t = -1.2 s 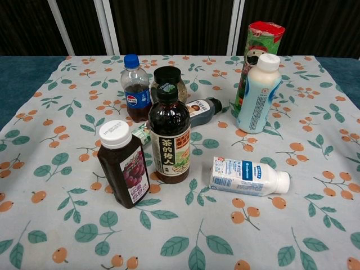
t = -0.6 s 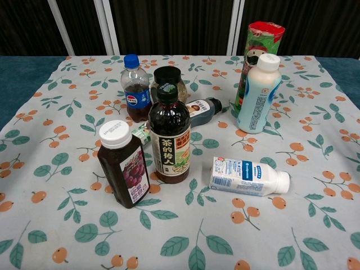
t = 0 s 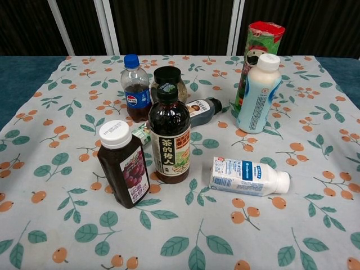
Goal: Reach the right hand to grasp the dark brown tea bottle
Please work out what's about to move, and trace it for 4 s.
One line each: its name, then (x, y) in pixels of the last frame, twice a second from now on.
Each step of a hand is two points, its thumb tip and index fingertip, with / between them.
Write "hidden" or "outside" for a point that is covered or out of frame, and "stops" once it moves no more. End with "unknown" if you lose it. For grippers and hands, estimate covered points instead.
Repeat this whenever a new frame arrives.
dark brown tea bottle: (170, 136) (170, 136) (170, 136) (170, 136) (170, 136) (169, 136) (166, 135) (165, 132) (187, 114)
right robot hand: outside outside (297, 164)/(263, 97) (247, 158)/(221, 100) (212, 155)/(195, 103) (192, 157)/(178, 107) (176, 157)/(164, 110) (172, 155)/(158, 113) (191, 138)/(180, 98)

